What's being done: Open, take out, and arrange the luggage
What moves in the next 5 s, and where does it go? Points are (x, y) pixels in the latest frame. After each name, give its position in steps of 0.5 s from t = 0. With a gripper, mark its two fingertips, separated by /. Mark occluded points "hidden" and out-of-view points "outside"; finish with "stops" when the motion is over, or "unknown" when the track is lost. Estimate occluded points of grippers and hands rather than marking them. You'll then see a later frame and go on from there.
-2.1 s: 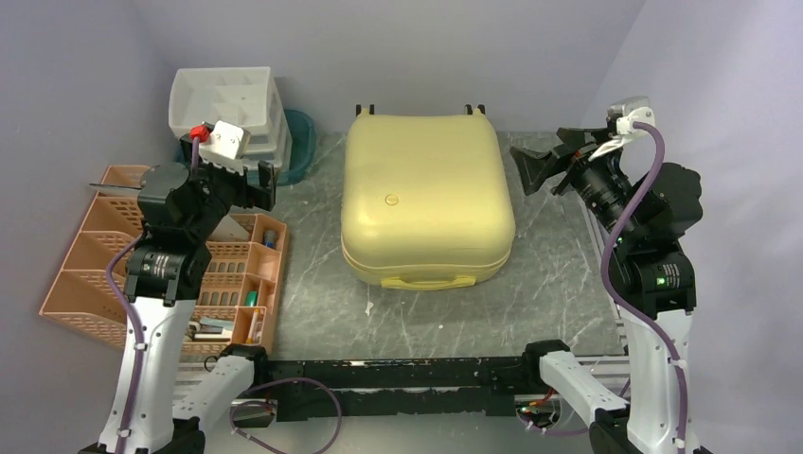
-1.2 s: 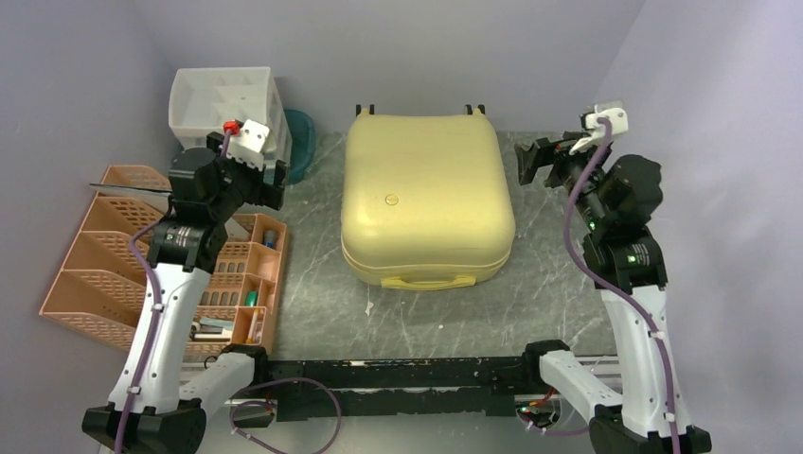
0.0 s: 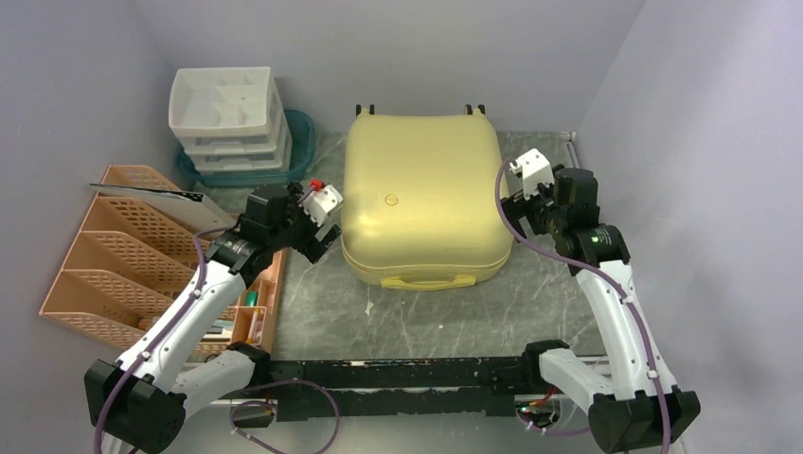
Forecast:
robot's left gripper: (305, 211)/(330, 239) (296, 189)/(327, 212) (306, 190)/(335, 217) (311, 199)/(338, 226) (312, 202)/(338, 230) (313, 203)/(339, 230) (316, 203)/(341, 233) stops
robot's right gripper: (514, 218)/(550, 197) (518, 225)/(553, 205) (530, 247)/(545, 232) (510, 256)/(520, 241) (507, 245)/(508, 244) (511, 246)/(511, 246) (510, 264)/(520, 242) (503, 262)/(520, 237) (507, 245)/(524, 226) (508, 238)/(522, 223) (507, 236)/(512, 230)

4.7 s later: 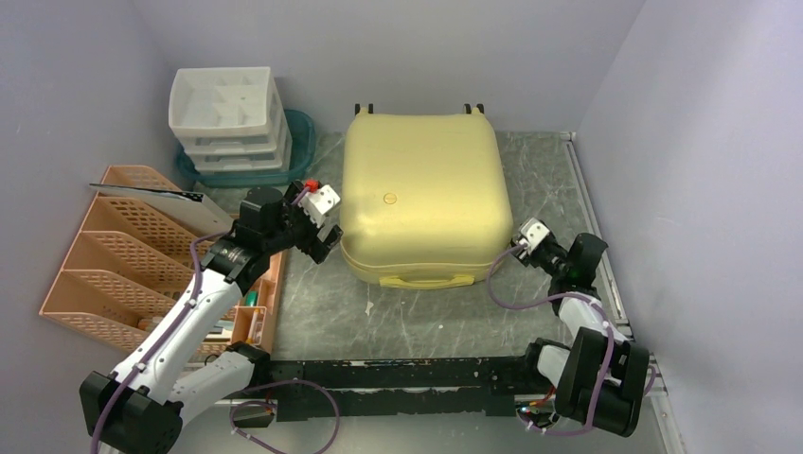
yellow hard-shell suitcase: (425, 199) (425, 199) (425, 199) (437, 200) (451, 199) (464, 192) (474, 188) (479, 183) stops
robot's left gripper: (315, 209)/(340, 238) (315, 209)/(340, 238) (320, 211)/(344, 240) (327, 224)/(349, 252) (367, 227)/(381, 260) (395, 226)/(412, 258) (398, 231)/(415, 261) (411, 227)/(431, 255) (407, 225)/(428, 252) (398, 219)/(419, 244) (405, 206)/(426, 234)
robot's right gripper: (507, 238)/(519, 225) (508, 235)/(508, 235) (512, 249)/(512, 248) (511, 265)/(511, 265) (531, 262)/(531, 261) (545, 251)/(545, 251) (542, 256)/(542, 255) (510, 249)/(510, 249) (466, 258)/(466, 258) (435, 274)/(442, 255) (446, 251)/(459, 227)

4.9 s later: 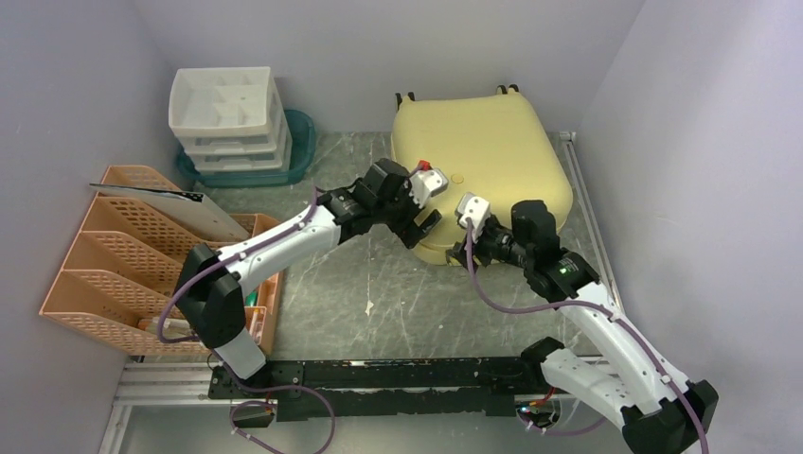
robot's left gripper: (406, 206)/(427, 234) (419, 204)/(441, 236) (431, 208)/(451, 239) (432, 206)/(452, 237) (428, 204)/(448, 235) (390, 195)/(413, 225) (376, 188)/(402, 219) (364, 200)/(389, 231) stops
robot's right gripper: (446, 250)/(460, 226) (492, 199)/(530, 179) (540, 169)/(583, 165) (544, 176)/(581, 177) (530, 180)/(563, 178) (485, 191)/(512, 178) (470, 207)/(492, 188) (455, 224)/(472, 201) (464, 218)/(487, 197) (520, 181)/(548, 178) (539, 180)/(566, 183)

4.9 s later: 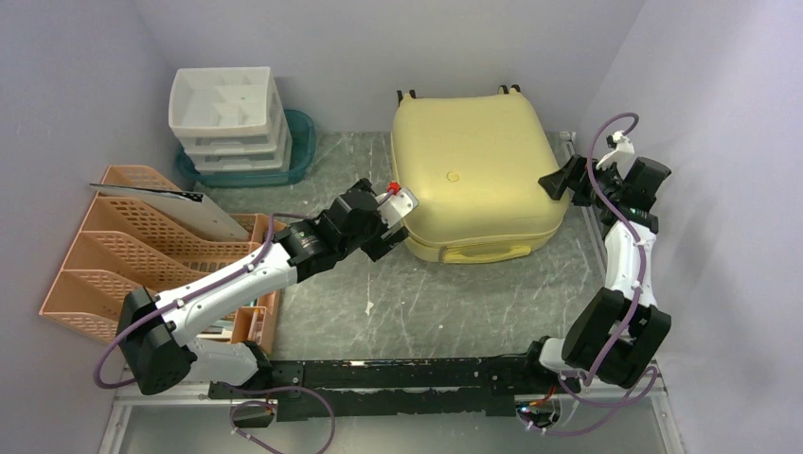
yellow hard-shell suitcase: (478, 177) (473, 177) (469, 177) (469, 177) (468, 177) (448, 177) (414, 178) stops
robot's left gripper: (362, 204)/(387, 235) (364, 204)/(388, 236) (353, 197)/(379, 227) (352, 198)/(378, 228) (351, 204)/(376, 235) (345, 202)/(370, 230) (321, 205)/(349, 230) (302, 221)/(329, 241) (321, 222)/(341, 238) (331, 226)/(338, 231) (331, 225)/(332, 225)
robot's right gripper: (539, 179)/(567, 182) (531, 184)/(558, 180) (466, 219)/(480, 197) (533, 176)/(557, 173) (540, 181)/(556, 190) (504, 191)/(524, 190) (471, 222)/(482, 212) (482, 193)/(500, 177) (482, 198)/(500, 180) stops

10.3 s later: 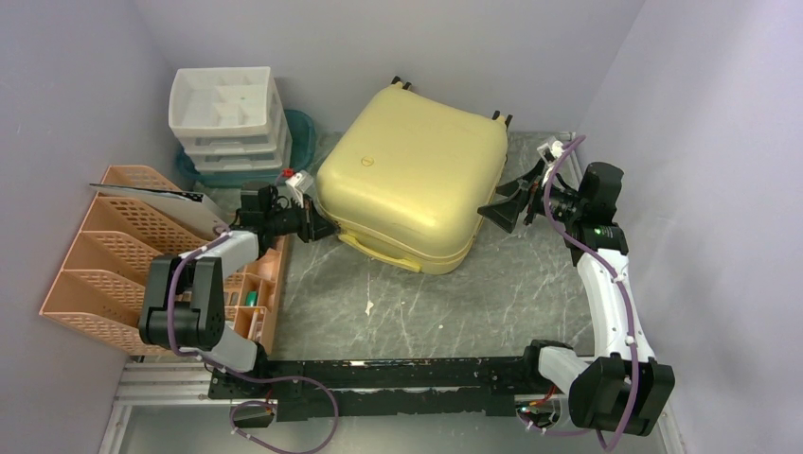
robot's left gripper: (340, 228)/(340, 228) (320, 220)/(320, 220) (316, 215)/(316, 215) (319, 216)/(320, 216) (323, 220)/(323, 220) (324, 220)/(324, 220) (323, 220)/(323, 220) (329, 228)/(330, 229) (326, 222)/(329, 224) (327, 225)/(328, 225) (310, 210)/(330, 231)
robot's right gripper: (479, 208)/(496, 188) (443, 197)/(463, 169) (361, 159)/(386, 132) (316, 152)/(345, 129) (323, 137)/(354, 118) (353, 148)/(386, 128) (356, 163)/(388, 141) (368, 187)/(397, 160) (384, 185)/(412, 160) (390, 185)/(418, 161) (392, 187)/(419, 162)

